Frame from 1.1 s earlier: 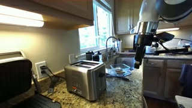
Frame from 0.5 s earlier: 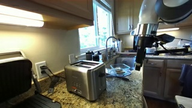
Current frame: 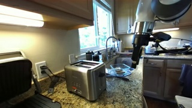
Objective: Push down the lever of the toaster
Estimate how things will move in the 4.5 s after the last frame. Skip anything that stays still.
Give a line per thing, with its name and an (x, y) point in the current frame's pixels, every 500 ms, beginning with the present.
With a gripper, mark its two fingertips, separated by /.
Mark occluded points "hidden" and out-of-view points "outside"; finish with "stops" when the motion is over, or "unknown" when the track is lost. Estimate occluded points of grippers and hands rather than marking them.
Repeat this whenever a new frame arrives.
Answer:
black toaster lever: (102, 75) (102, 75) (102, 75) (102, 75) (102, 76) (102, 80) (102, 83) stops
robot gripper: (133, 68)/(134, 67) (123, 69)/(124, 69) (113, 71)/(114, 70) (103, 72)/(104, 72) (102, 75)/(103, 74) (103, 78)/(104, 78) (104, 82)/(105, 82) (105, 78)/(106, 77) (107, 72)/(108, 72) (110, 70)/(111, 69)

